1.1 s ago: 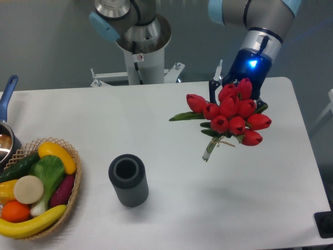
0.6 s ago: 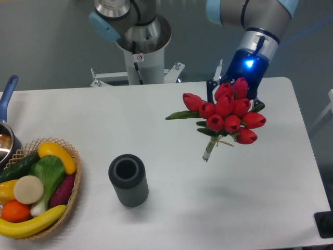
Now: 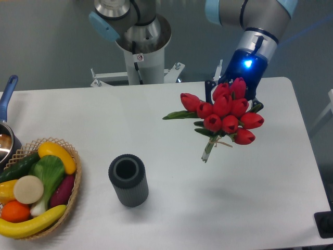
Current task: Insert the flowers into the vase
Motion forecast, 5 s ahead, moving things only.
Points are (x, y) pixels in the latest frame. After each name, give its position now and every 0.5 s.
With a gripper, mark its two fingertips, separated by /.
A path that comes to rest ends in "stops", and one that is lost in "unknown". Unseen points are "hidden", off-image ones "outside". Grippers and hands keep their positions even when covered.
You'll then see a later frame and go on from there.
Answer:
red tulip bouquet: (222, 115) (211, 117) (182, 115) (140, 111) (125, 105) (111, 118) (115, 131) (119, 146) (121, 160) (121, 166) (120, 168)
gripper: (223, 134)/(210, 129) (215, 137)/(203, 131) (191, 137)/(179, 130) (152, 134)/(140, 126) (139, 129)/(127, 120) (123, 141)/(112, 131) (126, 149)/(115, 139) (128, 157)/(118, 148) (127, 170)/(118, 161) (127, 171)/(117, 162) (125, 173)/(116, 164)

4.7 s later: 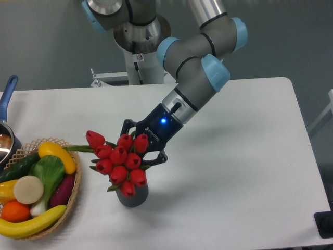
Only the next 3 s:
red tulip bouquet: (120, 166) (120, 169) (119, 171) stops
gripper: (126, 171)/(117, 162) (126, 175)/(117, 165) (129, 178)/(117, 165) (135, 181)/(116, 159) (151, 173)/(127, 149) (180, 154)/(153, 136) (219, 122)/(187, 112)

